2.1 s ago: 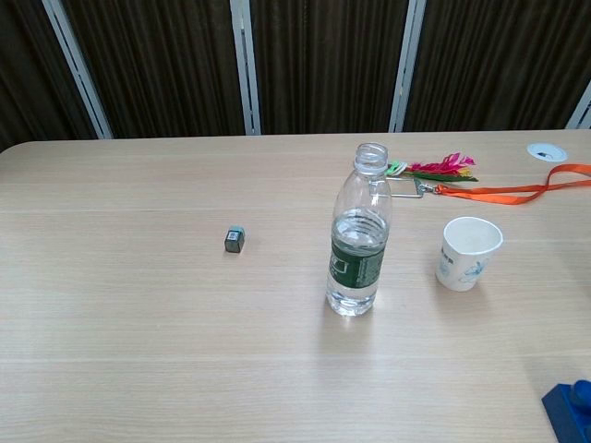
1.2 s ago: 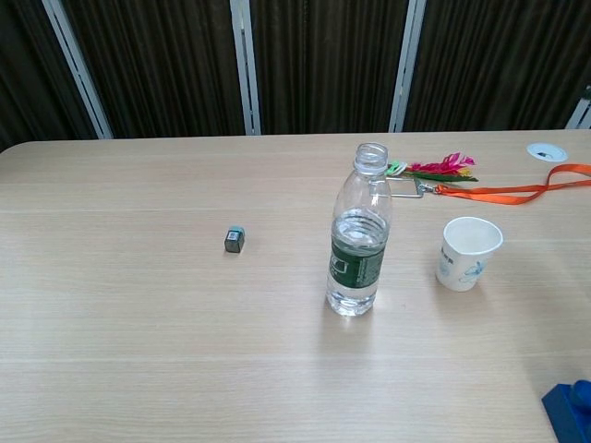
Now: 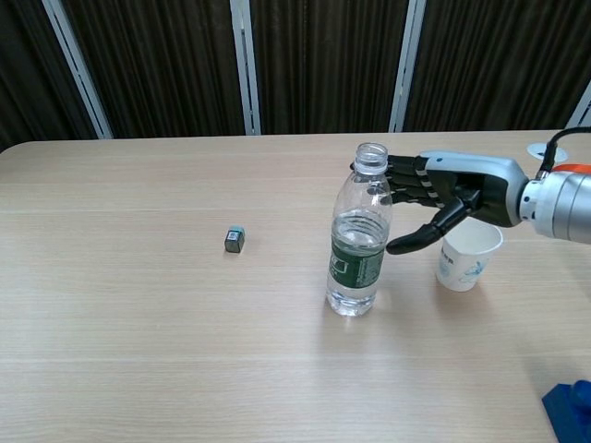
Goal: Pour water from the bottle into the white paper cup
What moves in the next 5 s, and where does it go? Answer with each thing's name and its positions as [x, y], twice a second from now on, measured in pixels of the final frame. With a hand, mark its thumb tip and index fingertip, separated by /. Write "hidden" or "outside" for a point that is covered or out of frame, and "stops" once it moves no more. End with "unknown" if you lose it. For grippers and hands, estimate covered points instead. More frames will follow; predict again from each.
clear plastic water bottle with green label: [358, 234] [358, 234] [357, 234] [360, 238] [371, 208] [440, 101] [530, 113] [555, 160] [556, 176] [556, 180] [555, 186]
black and silver five-fingered robot hand: [388, 248]/[351, 166] [365, 273]/[333, 189] [348, 277]/[325, 195] [338, 272]/[325, 223] [343, 235]/[342, 205] [405, 126]/[409, 96] [498, 150]/[502, 113] [533, 198]/[522, 146] [542, 214]/[523, 155] [547, 215]/[526, 155] [552, 220]/[526, 165]

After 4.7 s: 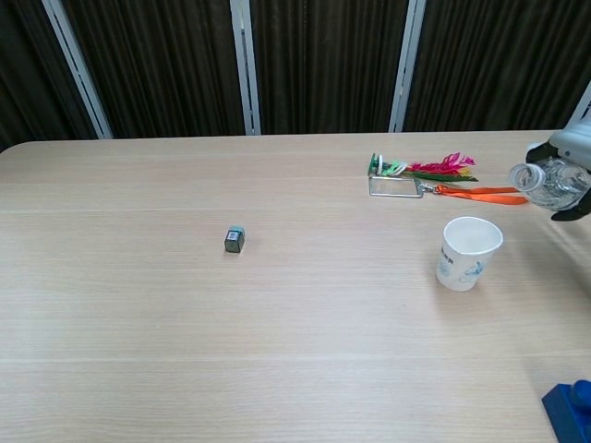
clear plastic water bottle with green label: [557, 184] [554, 188] [550, 188] [547, 186] [547, 186] [548, 187] [547, 184] [545, 172] [535, 137] [495, 113] [425, 172]
black and silver five-fingered robot hand: [551, 218]/[527, 161] [553, 222]/[524, 168] [553, 220]/[522, 168] [552, 215]/[520, 166] [555, 213]/[519, 165] [557, 212]/[518, 165] [555, 211]/[518, 162] [539, 203]/[516, 149] [508, 172]/[507, 122] [460, 153]/[462, 120] [396, 214]/[388, 186]

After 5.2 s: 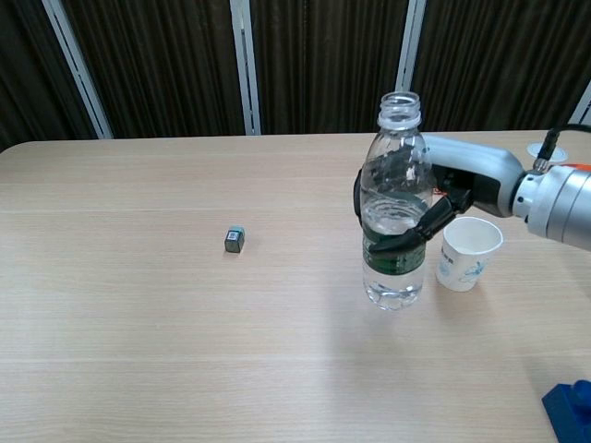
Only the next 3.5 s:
clear plastic water bottle with green label: [395, 207] [376, 253] [379, 260] [386, 261] [398, 263] stops
black and silver five-fingered robot hand: [369, 249]/[360, 220] [353, 296]/[341, 257] [358, 305]/[341, 259] [368, 305]/[326, 227] [403, 309]/[347, 197] [466, 295]/[398, 179] [537, 266]/[464, 150] outside

